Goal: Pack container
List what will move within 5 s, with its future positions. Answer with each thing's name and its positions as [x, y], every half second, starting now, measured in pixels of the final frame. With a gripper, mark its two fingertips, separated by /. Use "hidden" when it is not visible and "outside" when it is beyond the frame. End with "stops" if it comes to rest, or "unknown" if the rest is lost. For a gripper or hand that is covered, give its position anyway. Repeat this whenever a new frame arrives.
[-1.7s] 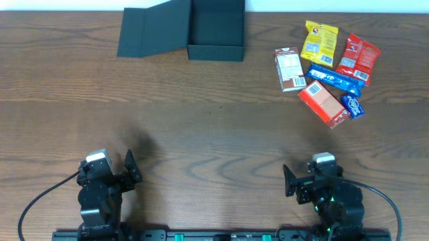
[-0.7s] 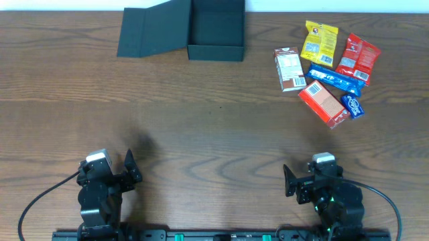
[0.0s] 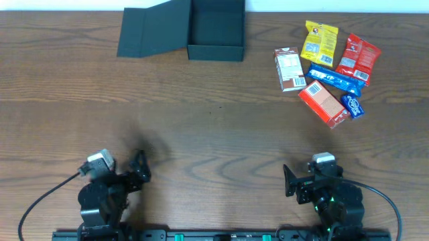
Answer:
dark green box with hinged lid: [186, 29] [186, 29] [186, 29] [186, 29] [186, 29] [186, 33] [186, 42] [185, 51] [184, 58] [182, 64] [182, 64]
robot's left gripper: [117, 157]/[142, 150] [140, 143]/[154, 140] [127, 80]/[153, 72] [188, 31]/[217, 28] [207, 25]/[226, 25] [216, 26]/[216, 26] [212, 39]/[213, 39] [205, 65]/[205, 65] [193, 85]/[193, 86] [184, 43]/[207, 43] [186, 58]/[187, 58]

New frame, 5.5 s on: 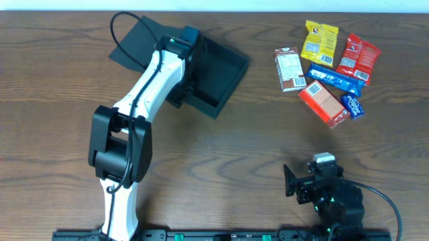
dark green box with hinged lid: [182, 64] [183, 66] [198, 73] [210, 78] stops
robot's left gripper: [180, 101]/[190, 89] [188, 95]/[190, 93] [182, 102]/[182, 102] [186, 92]/[187, 93] [176, 94]/[205, 95] [176, 68]/[208, 67] [165, 60]/[198, 58] [168, 59]/[200, 57] [169, 54]/[202, 52] [165, 52]/[198, 51] [159, 51]/[191, 49]
robot's right gripper: [285, 166]/[318, 159] [285, 166]/[318, 159] [285, 166]/[318, 159] [285, 166]/[318, 159] [285, 166]/[318, 159] [285, 166]/[318, 159] [288, 146]/[316, 145] [308, 130]/[321, 138] [323, 73]/[349, 88] [296, 51]/[326, 55] [277, 64]/[306, 62]

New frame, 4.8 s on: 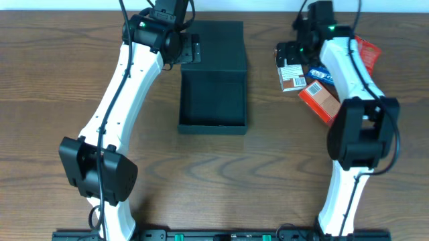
brown carton with white label: [290, 69] [290, 69] [287, 66] [281, 59] [247, 72] [207, 96] [196, 105] [200, 105] stops
robot's left gripper: [161, 51]/[193, 50] [158, 51]/[191, 49] [157, 51]/[190, 49] [146, 50]/[178, 46] [112, 55]/[145, 49] [94, 57]/[127, 49] [98, 57]/[130, 49] stops
robot's right gripper: [277, 60]/[306, 59] [277, 67]/[305, 65] [277, 72]/[299, 70] [278, 63]/[297, 63] [229, 77]/[246, 75] [193, 100]/[211, 97] [193, 102]/[211, 102] [192, 100]/[210, 101] [204, 101]/[204, 101] [199, 104]/[199, 104] [200, 107]/[200, 107]

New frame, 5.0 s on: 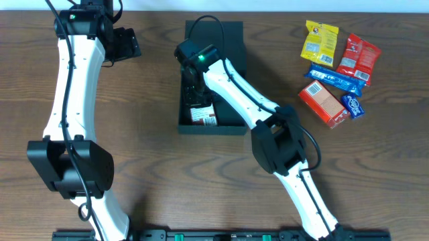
robot's right gripper: [200, 107]/[200, 107] [222, 102]/[222, 102] [220, 108]/[220, 108] [209, 116]/[209, 116] [209, 114]/[209, 114] [240, 49]/[240, 49] [311, 22]/[338, 29] [309, 36]/[338, 42] [308, 44]/[336, 51] [311, 48]/[326, 52] [318, 51]/[318, 51]

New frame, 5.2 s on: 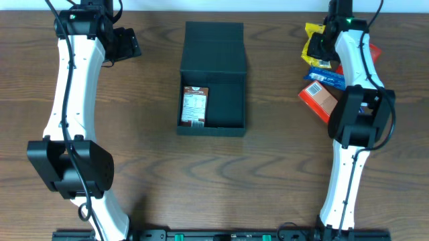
yellow snack bag: [318, 46] [283, 52] [228, 80] [224, 104] stops
robot's right gripper: [318, 54]/[318, 54] [284, 30]/[284, 30] [230, 88]/[230, 88] [225, 110]/[225, 110] [220, 105]/[234, 107] [227, 109]/[227, 109] [228, 111]/[228, 111] [308, 38]/[327, 45] [357, 54]/[370, 67] [361, 59]/[373, 72] [360, 63]/[365, 69]

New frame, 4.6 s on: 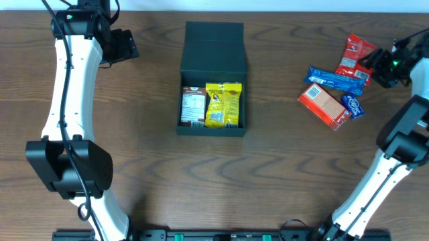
red snack bag: [358, 59] [357, 58] [353, 54] [290, 50] [279, 50] [237, 73] [225, 86] [223, 95] [222, 101] stops
robot's right gripper: [359, 61]/[371, 74] [361, 64]/[363, 67] [372, 47]/[372, 47] [295, 39]/[295, 39] [281, 49]/[281, 49] [237, 75]/[238, 75] [225, 99]/[226, 99] [228, 106]/[236, 110] [233, 78]/[233, 78] [231, 110]/[231, 110] [232, 97]/[232, 97]

